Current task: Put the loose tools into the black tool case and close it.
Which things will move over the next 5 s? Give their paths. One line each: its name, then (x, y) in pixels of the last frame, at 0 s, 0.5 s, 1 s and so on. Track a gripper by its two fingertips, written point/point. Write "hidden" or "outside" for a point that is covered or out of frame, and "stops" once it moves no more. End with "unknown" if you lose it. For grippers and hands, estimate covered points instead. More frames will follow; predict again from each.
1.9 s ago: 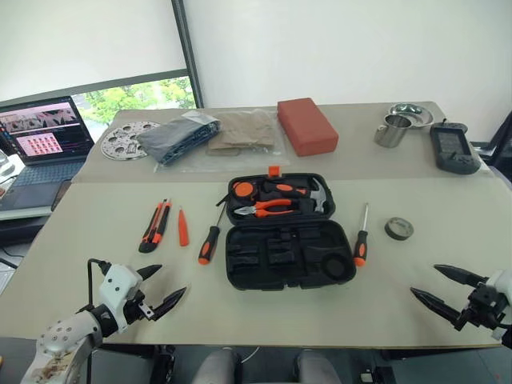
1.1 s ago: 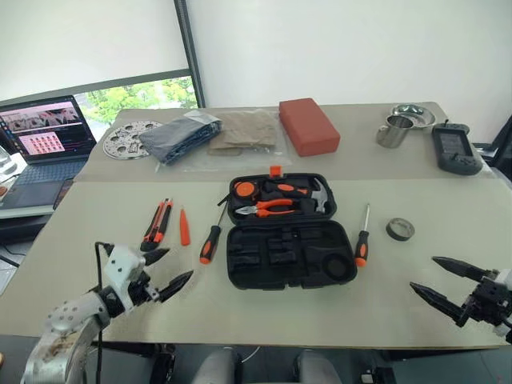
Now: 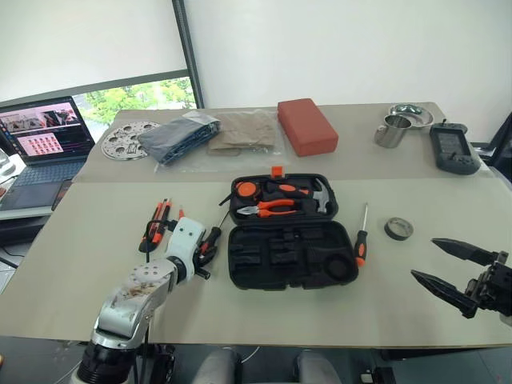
black and orange screwdriver: (213, 238) (208, 236) (206, 194) (263, 216) (279, 231) (276, 233) (274, 231) stops
black and orange screwdriver: (362, 240) (367, 241) (374, 243) (371, 241) (370, 241) stops
left gripper: (200, 242)/(218, 247) (199, 241)/(211, 246) (202, 199)/(210, 205) (252, 214)/(255, 223) (266, 227)/(267, 236) (265, 229)/(265, 237) (263, 227)/(264, 236) (269, 218)/(270, 242) (285, 212)/(286, 218) (285, 220)/(287, 224) (282, 212)/(284, 219)
right gripper: (430, 240)/(410, 271) (426, 245)/(414, 283) (427, 238)/(418, 278) (436, 238)/(426, 279) (442, 242)/(432, 283) (443, 244)/(432, 285) (444, 246)/(434, 288) (446, 247)/(436, 289) (446, 247)/(435, 289) (446, 248)/(435, 289) (438, 244)/(422, 279)

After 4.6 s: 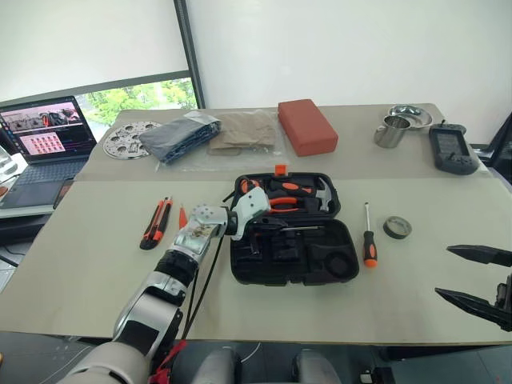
black tool case: (291, 230) (289, 230) (287, 230) (286, 230) (286, 230) (286, 230) (285, 229) (282, 229) (283, 230) (280, 230) (278, 230)
black and orange screwdriver: (272, 230) (270, 230) (268, 230) (267, 230) (267, 230) (267, 230) (266, 230) (262, 230) stops
black and orange screwdriver: (367, 240) (366, 239) (365, 239) (366, 239) (366, 236) (375, 222) (365, 209) (307, 229) (304, 235) stops
orange voltage tester pen: (183, 225) hidden hidden (179, 227) (179, 227) (178, 227) (176, 227) (173, 227) stops
orange and black utility knife: (156, 225) (153, 226) (150, 226) hidden (149, 226) (149, 226) (149, 226) hidden (148, 224) hidden (145, 224)
roll of black tape: (397, 227) (395, 226) (392, 225) (392, 225) (392, 225) (392, 225) (392, 225) hidden (391, 224) (386, 223) (386, 223)
left gripper: (286, 222)/(287, 226) (281, 209)/(283, 217) (277, 197)/(278, 208) (264, 190)/(266, 220) (256, 197)/(254, 238) (257, 197)/(255, 237) (246, 199)/(246, 242) (209, 207)/(216, 250) (202, 211)/(212, 255) (206, 210)/(214, 254) (210, 214)/(218, 258)
right gripper: (446, 248)/(434, 290) (436, 243)/(418, 277) (426, 239)/(402, 263) (393, 236)/(374, 249) (366, 233)/(356, 238) (374, 221)/(366, 226) (365, 209)/(358, 214) (312, 225)/(307, 233) (310, 222)/(306, 234) (304, 196)/(297, 221) (299, 216)/(297, 235)

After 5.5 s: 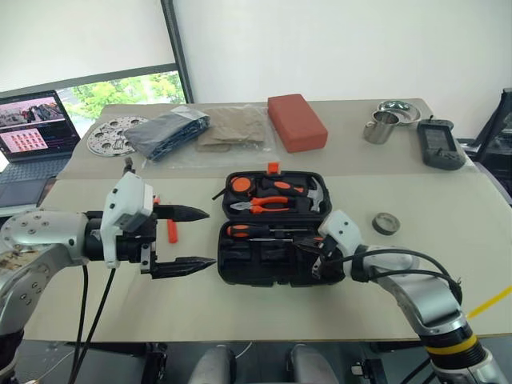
orange voltage tester pen: (172, 226) (172, 226) (172, 226) (172, 226) (177, 226) (181, 223) (184, 204) (215, 207) (262, 248) (258, 247) (257, 248)
left gripper: (210, 216)/(217, 261) (210, 216)/(217, 261) (170, 197)/(195, 223) (160, 210)/(193, 212) (162, 218)/(193, 221) (171, 226)/(192, 228) (179, 216)/(188, 217) (202, 214)/(208, 220) (241, 241)/(241, 253) (241, 240)/(241, 254) (246, 235)/(245, 256)
right gripper: (294, 238)/(292, 243) (291, 233)/(289, 238) (293, 216)/(289, 222) (345, 201)/(331, 226) (382, 212)/(374, 247) (392, 216)/(387, 256) (398, 216)/(392, 256) (408, 218)/(399, 257) (415, 226)/(405, 264) stops

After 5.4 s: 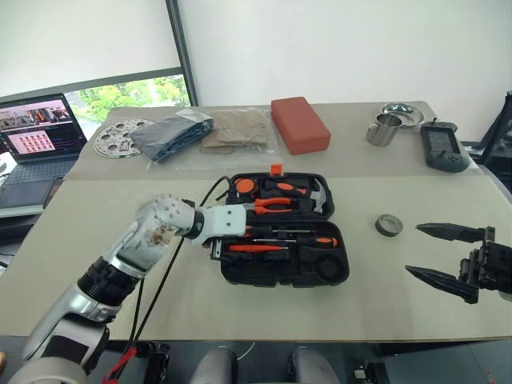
orange and black utility knife: hidden hidden (149, 224) (149, 224) (146, 224) (150, 222) (161, 221) (223, 215) (274, 244) (271, 260) (272, 267)
left gripper: (250, 230)/(249, 258) (258, 234)/(259, 255) (265, 245)/(266, 253) (276, 239)/(277, 244) (207, 195)/(214, 199) (138, 207)/(167, 208) (150, 216)/(177, 220) (214, 210)/(225, 225) (264, 238)/(266, 258) (263, 252)/(264, 271) (271, 250)/(272, 280)
right gripper: (415, 226)/(405, 266) (417, 227)/(406, 267) (420, 229)/(408, 269) (421, 228)/(410, 267) (418, 223)/(407, 263) (406, 220)/(398, 259) (406, 221)/(398, 260) (405, 220)/(397, 259) (404, 226)/(395, 266) (409, 231)/(401, 271) (413, 233)/(405, 273)

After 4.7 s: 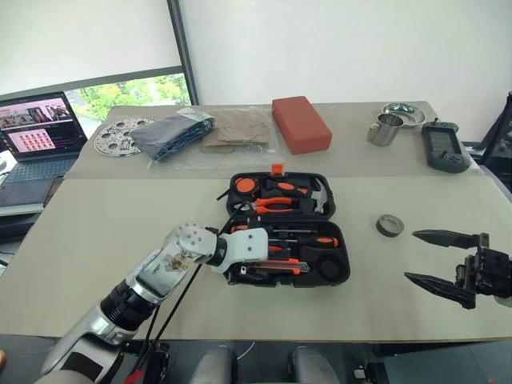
left gripper: (262, 258)/(264, 277) (277, 245)/(277, 282) (298, 225)/(300, 255) (281, 257)/(282, 262) (280, 261)/(281, 266) (281, 258)/(282, 275) (282, 255)/(282, 286) (270, 242)/(273, 282) (262, 213)/(266, 252) (223, 169)/(238, 205) (214, 179)/(228, 218)
right gripper: (411, 233)/(403, 273) (414, 233)/(406, 273) (414, 230)/(406, 269) (414, 230)/(405, 270) (412, 231)/(403, 271) (411, 231)/(403, 270) (411, 229)/(403, 268) (412, 228)/(404, 266) (413, 227)/(405, 264) (403, 214)/(385, 241) (390, 218)/(373, 242)

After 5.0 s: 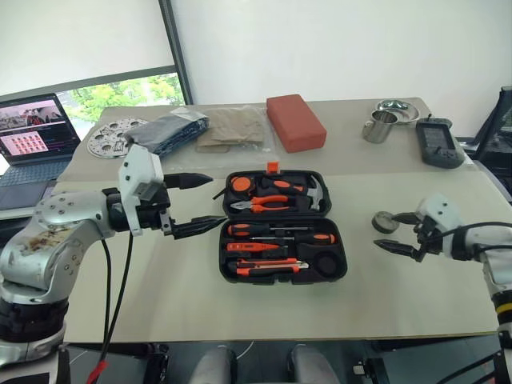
black tool case: (280, 229) (280, 229) (280, 229) (280, 229) (280, 228) (280, 227) (278, 227) (277, 225) (280, 213) (281, 200) (282, 196)
black and orange screwdriver: (261, 230) (261, 230) (261, 230) (261, 230) (261, 229) (260, 228) (258, 228) (258, 228) (262, 222) (263, 212) (262, 207)
black and orange screwdriver: (300, 238) (300, 238) (300, 238) (300, 238) (300, 238) (300, 238) (298, 238) (298, 236) (302, 229) (301, 218) (299, 213)
orange voltage tester pen: (254, 246) (254, 246) (254, 246) (254, 246) (254, 246) (253, 246) (251, 247) (251, 246) (255, 240) (255, 225) (252, 214)
orange and black utility knife: (266, 267) (266, 267) (266, 267) (266, 267) (266, 267) (266, 267) (265, 267) (265, 266) (269, 259) (266, 241) (261, 226)
roll of black tape: (386, 222) (375, 220) (357, 226) (330, 261) (328, 263) (328, 263) (326, 263) (327, 261) (331, 252) (328, 239) (324, 228)
left gripper: (214, 179)/(228, 218) (215, 188)/(228, 228) (218, 197)/(228, 240) (224, 202)/(229, 245) (218, 199)/(226, 236) (213, 184)/(229, 199) (226, 189)/(228, 193) (234, 188)/(228, 194) (228, 178)/(226, 184) stops
right gripper: (390, 218)/(373, 242) (374, 218)/(362, 232) (353, 227)/(347, 235) (330, 254)/(322, 270) (333, 213)/(320, 246) (335, 190)/(319, 198) (323, 193)/(320, 199) (323, 192)/(321, 197) (327, 183)/(325, 188) (333, 182)/(331, 187) (337, 190)/(335, 195)

